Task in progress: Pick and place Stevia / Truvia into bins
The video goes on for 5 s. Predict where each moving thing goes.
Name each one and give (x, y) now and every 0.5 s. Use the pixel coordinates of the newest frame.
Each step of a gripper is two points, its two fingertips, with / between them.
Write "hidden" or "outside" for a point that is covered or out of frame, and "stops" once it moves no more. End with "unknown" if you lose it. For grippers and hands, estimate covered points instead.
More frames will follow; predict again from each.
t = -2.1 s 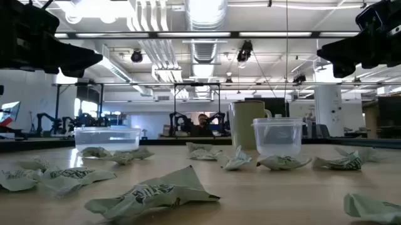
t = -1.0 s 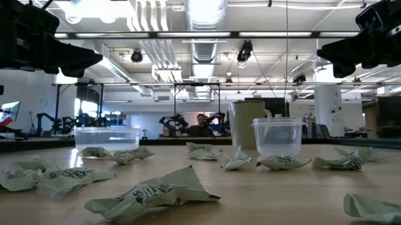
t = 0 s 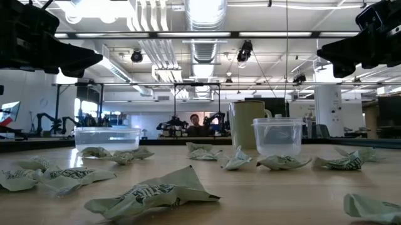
robot's left gripper: (101, 68)/(94, 65) (101, 68)/(94, 65) (101, 68)/(94, 65) (101, 68)/(94, 65) (102, 52)/(95, 45) (102, 37)/(95, 26) (111, 42)/(104, 33) (116, 22)/(111, 17) (145, 30)/(140, 26) (141, 60)/(136, 60) (106, 90)/(100, 96)
robot's right gripper: (321, 51)/(317, 54) (321, 51)/(317, 54) (320, 45)/(317, 48) (320, 30)/(317, 34) (319, 39)/(315, 44) (314, 54)/(311, 58) (317, 31)/(313, 35) outside (307, 12)/(303, 14) (295, 28)/(290, 30) (288, 44)/(284, 46)

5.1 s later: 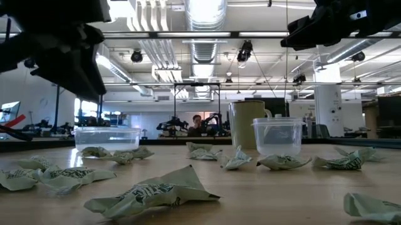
crumpled green sweetener packet: (95, 153) (95, 153) (105, 152) (107, 153) (104, 153) (103, 149) (112, 134) (108, 129) (103, 123) (102, 142) (101, 147)
robot's left gripper: (104, 94)/(98, 100) (112, 124)/(104, 130) (103, 145)/(94, 152) (114, 140)/(105, 146) (112, 147)/(103, 152) (102, 155)/(99, 157) (120, 125)/(120, 125) (111, 103)/(111, 104) (105, 113)/(104, 116) (113, 107)/(112, 111) (119, 106)/(119, 110)
robot's right gripper: (286, 43)/(281, 45) (284, 46)/(279, 48) (285, 42)/(280, 44) (285, 43)/(280, 44) (285, 43)/(280, 44) (285, 43)/(280, 45) (285, 43)/(280, 45) (285, 43)/(280, 45) (285, 43)/(280, 45) (310, 59)/(304, 62) (353, 103)/(345, 105)

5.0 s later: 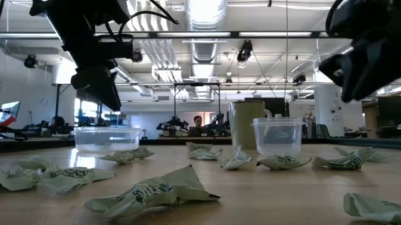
crumpled green sweetener packet: (359, 154) (359, 154) (359, 154) (363, 155) (367, 154) (364, 139) (336, 120) (289, 104) (270, 122) (268, 137) (268, 140)
robot's left gripper: (119, 106)/(119, 110) (118, 104)/(117, 108) (118, 104)/(117, 107) (118, 104)/(117, 107) (118, 104)/(116, 107) (118, 104)/(116, 107) (118, 104)/(117, 107) (118, 104)/(117, 107) (118, 104)/(117, 107) (123, 102)/(122, 105) (175, 99)/(172, 103)
robot's right gripper: (353, 103)/(345, 105) (346, 136)/(336, 134) (356, 152)/(339, 148) (357, 156)/(343, 153) (352, 153)/(350, 153) (353, 145)/(353, 145) (313, 98)/(313, 98) (276, 91)/(276, 91) (272, 109)/(272, 109) (274, 107)/(271, 103) (282, 70)/(278, 68)

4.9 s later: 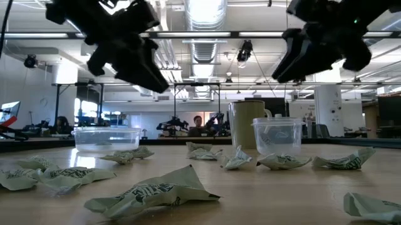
crumpled green sweetener packet: (199, 148) (199, 148) (199, 148) (199, 148) (200, 146) (200, 143) (197, 147) (197, 147) (190, 138) (176, 121) (149, 113)
robot's left gripper: (169, 91)/(166, 94) (193, 125)/(192, 128) (193, 140)/(191, 143) (191, 148)/(189, 152) (188, 148)/(188, 148) (191, 130)/(191, 130) (194, 137)/(193, 140) (191, 142)/(190, 147) (190, 146)/(190, 146) (181, 130)/(181, 130) (137, 106)/(137, 106)
robot's right gripper: (279, 80)/(274, 77) (299, 39)/(293, 39) (301, 42)/(296, 42) (301, 42)/(296, 42) (301, 42)/(297, 42) (301, 44)/(297, 44) (301, 45)/(298, 45) (301, 45)/(298, 46) (301, 46)/(298, 46) (302, 47)/(298, 47) (303, 51)/(300, 51)

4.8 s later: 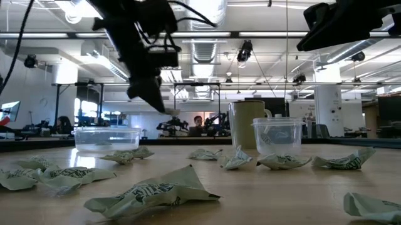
crumpled green sweetener packet: (169, 111) (120, 116) (112, 119) (112, 131) (112, 142) (112, 147) stops
crumpled green sweetener packet: (344, 161) (344, 161) (344, 161) (344, 161) (344, 161) (344, 161) (344, 161) (342, 161) (335, 156) (318, 130) (296, 91)
robot's left gripper: (159, 109)/(159, 109) (112, 113)/(112, 113) (106, 116)/(106, 117) stops
robot's right gripper: (303, 49)/(299, 49) (303, 52)/(300, 52) (303, 53)/(300, 53) (332, 58)/(327, 60) (379, 106)/(370, 108) (374, 146)/(360, 145) (379, 150)/(350, 148) (370, 166)/(343, 161) (358, 163)/(343, 159) (349, 158)/(349, 158) (312, 95)/(312, 95)

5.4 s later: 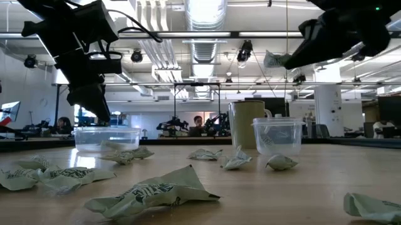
crumpled green sweetener packet: (279, 60) (274, 88) (278, 129) (280, 148) stops
crumpled green sweetener packet: (135, 154) (135, 154) (135, 154) (135, 154) (135, 154) (135, 154) (135, 154) (135, 153) (135, 153) (137, 130) (138, 102)
robot's left gripper: (108, 114)/(108, 119) (108, 114)/(108, 119) (108, 114)/(108, 119) (111, 113)/(111, 117) (122, 106)/(121, 108) (146, 120)/(141, 120) (147, 140)/(141, 143) (142, 152)/(134, 154) (141, 154)/(137, 155) (151, 138)/(151, 138) (141, 101)/(141, 101)
robot's right gripper: (285, 68)/(285, 68) (284, 102)/(284, 102) (285, 105)/(283, 105) (284, 92)/(281, 91) (289, 88)/(286, 88) (292, 90)/(289, 90) stops

